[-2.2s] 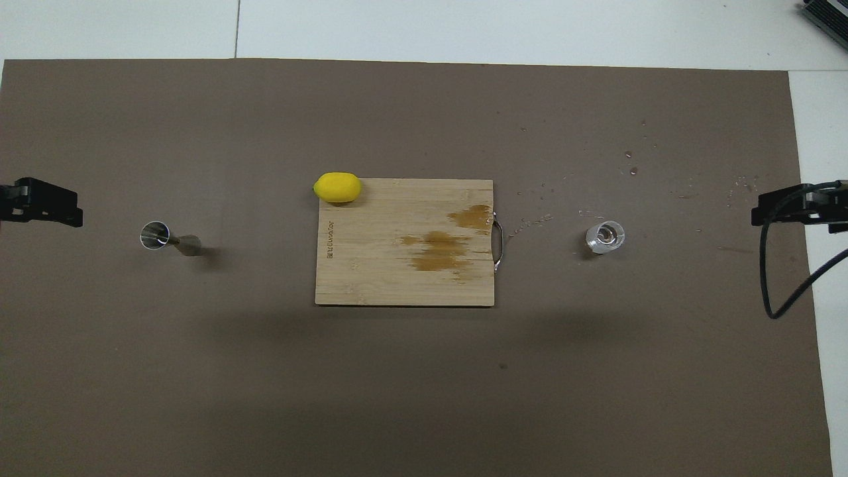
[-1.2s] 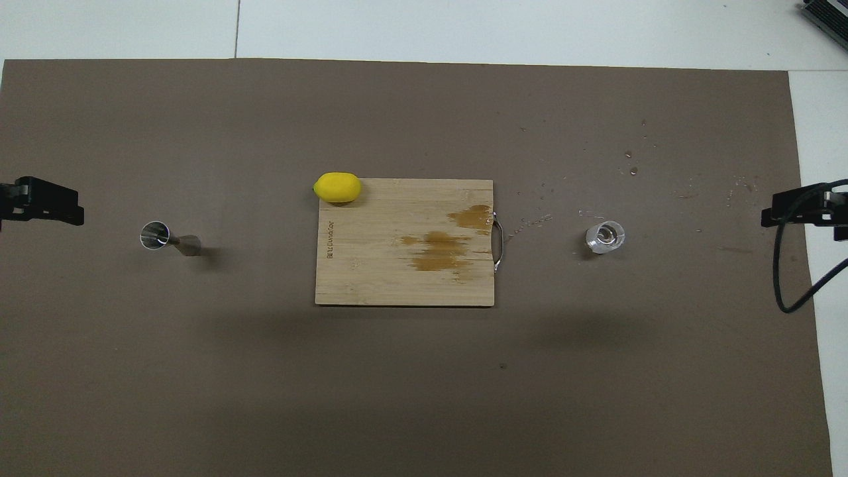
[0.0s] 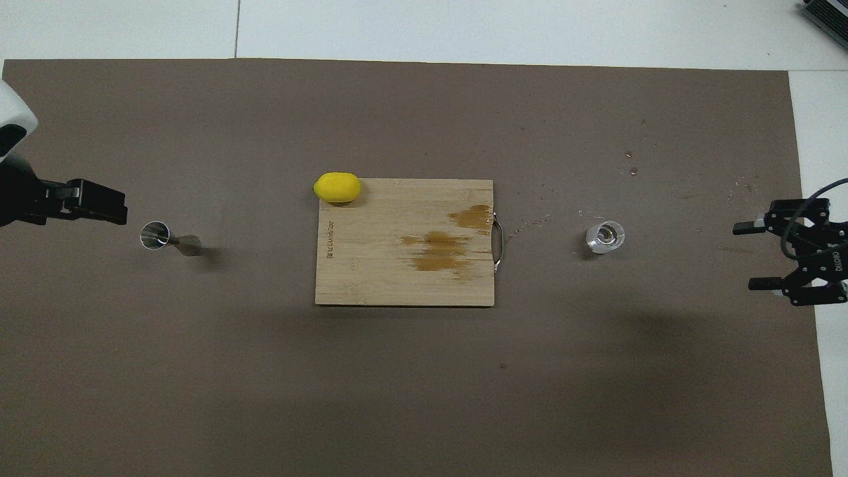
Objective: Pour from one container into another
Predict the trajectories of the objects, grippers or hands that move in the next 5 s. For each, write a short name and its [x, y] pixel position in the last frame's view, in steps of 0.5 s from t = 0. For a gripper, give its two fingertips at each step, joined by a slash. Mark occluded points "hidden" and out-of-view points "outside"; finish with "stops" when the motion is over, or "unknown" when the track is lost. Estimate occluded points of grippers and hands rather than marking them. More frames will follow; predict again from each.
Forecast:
robot's left gripper: [117, 214]/[41, 215] [126, 205]/[69, 219] [108, 215]/[70, 227] [107, 215]/[86, 213] [130, 237]/[123, 210] [114, 257]/[120, 219] [128, 261]/[140, 221] [118, 257]/[128, 208] [138, 257]/[142, 207] [148, 259]/[146, 208] [156, 263]/[155, 211]
robot's right gripper: [750, 281]/[734, 231] [715, 281]/[709, 228] [704, 274]/[702, 223] [685, 254]/[682, 203] [656, 256]/[650, 209] [636, 253]/[632, 209] [615, 253]/[610, 209] [611, 260]/[605, 215] [604, 258]/[599, 213] [603, 257]/[598, 214] [600, 252]/[596, 219]

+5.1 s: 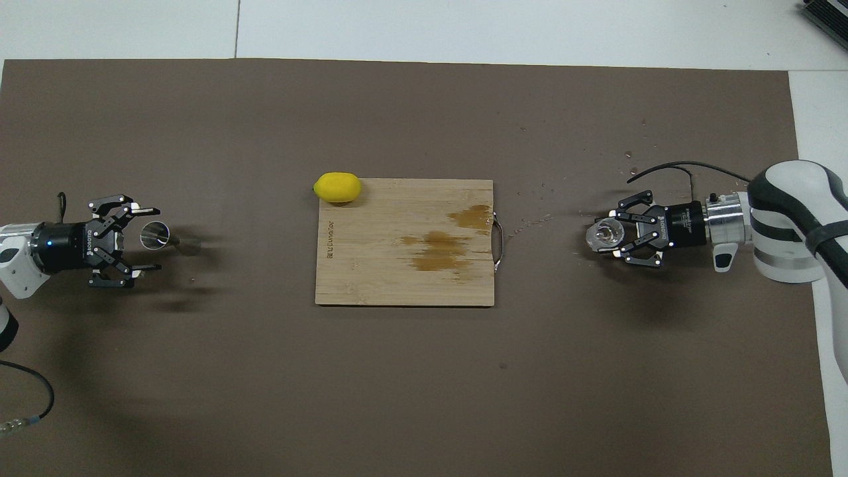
steel jigger: [159, 236] [159, 236] [159, 236] [166, 236] [174, 236] [190, 230] [234, 224] [300, 221] [363, 216] [397, 224] [407, 232]
clear shot glass: [604, 236] [604, 236] [607, 231] [612, 220] [617, 210] [614, 199] [592, 199] [583, 200] stops
robot's left gripper: [157, 263]/[156, 213] [160, 264]/[158, 215] [162, 262]/[160, 218] [166, 253]/[165, 226] [172, 250]/[171, 222] [194, 244]/[196, 216] [238, 235]/[242, 207] [307, 231]/[308, 202] [374, 226]/[372, 197] [413, 236]/[408, 208] [418, 240]/[411, 212]
robot's right gripper: [598, 249]/[595, 221] [598, 247]/[595, 223] [600, 243]/[597, 219] [608, 232]/[606, 206] [614, 221]/[613, 194] [603, 214]/[602, 185] [579, 216]/[577, 187] stops

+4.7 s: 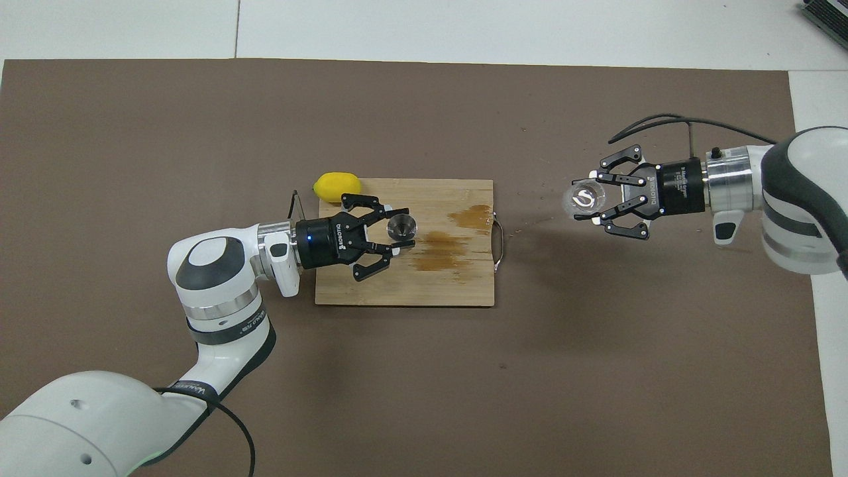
clear shot glass: [584, 199] [583, 198] [579, 197] [573, 193] [545, 190] [506, 188] [468, 188] [438, 202] [439, 211] [437, 221] [434, 221]
robot's left gripper: [413, 238]/[407, 210] [419, 240]/[412, 213] [418, 242]/[412, 215] [414, 254]/[402, 204] [393, 238]/[379, 188] [335, 232]/[323, 179] [233, 261]/[228, 207] [135, 289]/[139, 232] [73, 264]/[83, 206] [71, 262]/[62, 209] [83, 255]/[49, 221]
robot's right gripper: [574, 215]/[572, 186] [574, 215]/[572, 186] [569, 214]/[567, 185] [567, 210]/[566, 181] [536, 207]/[535, 178] [498, 205]/[498, 176] [460, 205]/[462, 176] [429, 219]/[430, 189] [436, 229]/[435, 199] [435, 239]/[434, 210] [435, 238]/[434, 209]

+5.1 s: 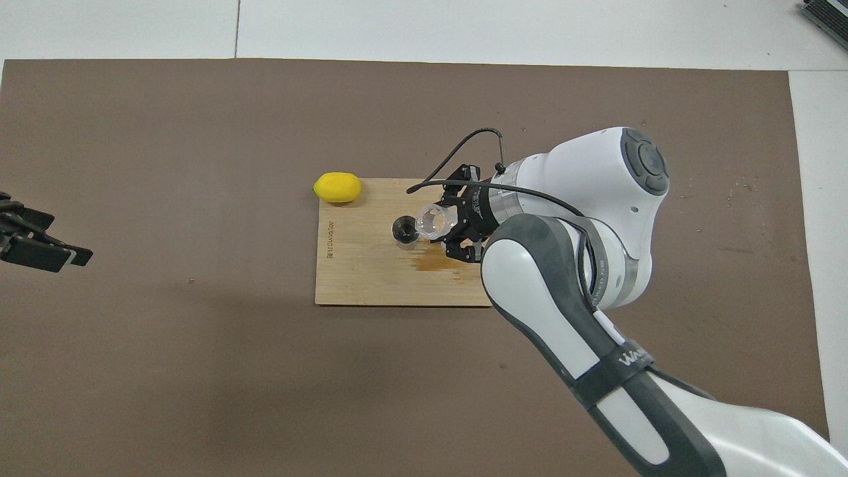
clear shot glass: [433, 221] [436, 221] [431, 224] [425, 223] [425, 223] [426, 227] [427, 228] [427, 228] [427, 221] [426, 200] [443, 179]
robot's left gripper: [83, 255]/[46, 223] [70, 255]/[13, 234] [47, 257]/outside [20, 232]/outside outside [3, 197]/outside [18, 181]/outside [20, 179]/outside [27, 182]/outside [62, 180]/outside [98, 178]/[23, 181]
robot's right gripper: [436, 238]/[434, 209] [438, 238]/[437, 209] [436, 239]/[434, 209] [432, 237]/[431, 207] [435, 237]/[433, 207] [435, 238]/[432, 208] [436, 238]/[432, 208] [436, 238]/[433, 208] [434, 234]/[432, 204] [431, 216]/[433, 186] [430, 200]/[433, 169]

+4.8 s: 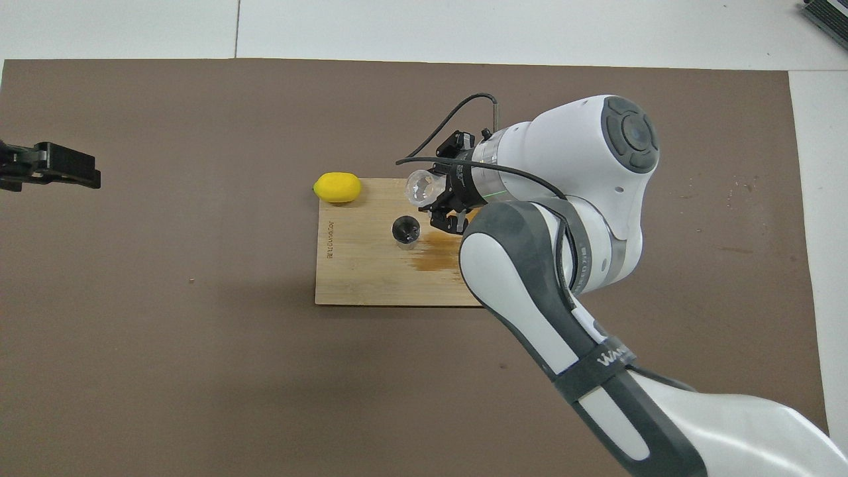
clear shot glass: [425, 188] [468, 166] [532, 161] [601, 177] [640, 201] [655, 221] [659, 226] [644, 222] [620, 219] [612, 222] [605, 224]
robot's left gripper: [90, 178]/[16, 182] [94, 181]/[18, 183] [82, 177]/[4, 180] stops
robot's right gripper: [425, 206]/[427, 176] [455, 182]/[458, 152] [527, 178]/[527, 148] [591, 192]/[592, 162] [637, 217]/[637, 189] [644, 234]/[643, 207] [651, 238]/[652, 213] [636, 232]/[637, 207] [606, 228]/[608, 203] [598, 231]/[600, 206] [596, 234]/[598, 209]

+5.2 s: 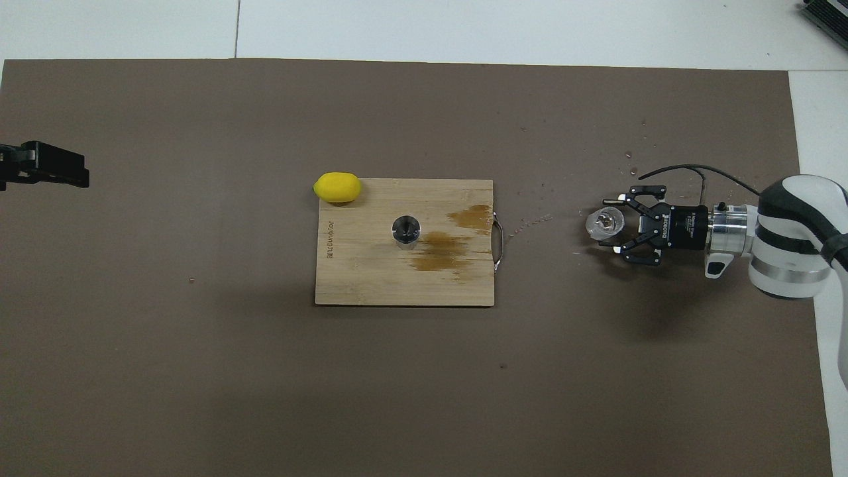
robot's right gripper: [598, 240]/[602, 204] [606, 238]/[611, 191] [626, 228]/[629, 178] [643, 222]/[641, 169] [663, 218]/[644, 167] [674, 207]/[634, 164] [714, 204]/[656, 176] [807, 228]/[735, 210] [818, 235]/[744, 219] [823, 230]/[748, 224] [825, 236]/[750, 230]

